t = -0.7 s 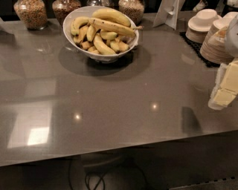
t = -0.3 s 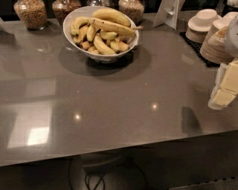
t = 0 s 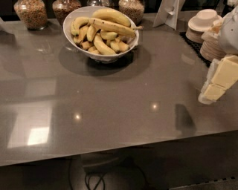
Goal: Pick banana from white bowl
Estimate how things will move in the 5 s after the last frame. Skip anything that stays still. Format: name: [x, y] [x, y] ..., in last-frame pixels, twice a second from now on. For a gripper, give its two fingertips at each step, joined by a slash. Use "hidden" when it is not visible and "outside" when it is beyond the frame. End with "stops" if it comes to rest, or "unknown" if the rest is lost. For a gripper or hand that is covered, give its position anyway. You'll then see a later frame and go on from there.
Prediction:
robot gripper: [207, 101]/[202, 99] [176, 86]/[173, 83] [152, 71]/[149, 68] [132, 56]/[129, 53] [111, 41]/[109, 38] [108, 40]/[106, 37] [104, 36]/[102, 32] [99, 29]/[97, 24] [98, 28]/[97, 23] [100, 29]/[99, 23] [103, 33]/[102, 26]

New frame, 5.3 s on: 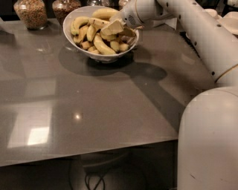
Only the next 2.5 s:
spotted yellow banana: [112, 27] [112, 27] [113, 24] [114, 20] [115, 20] [117, 21]
robot gripper: [104, 33]/[104, 26] [105, 33]/[104, 27] [106, 29]/[105, 24] [107, 25]/[107, 19] [110, 24]/[109, 19] [111, 25]/[110, 20]

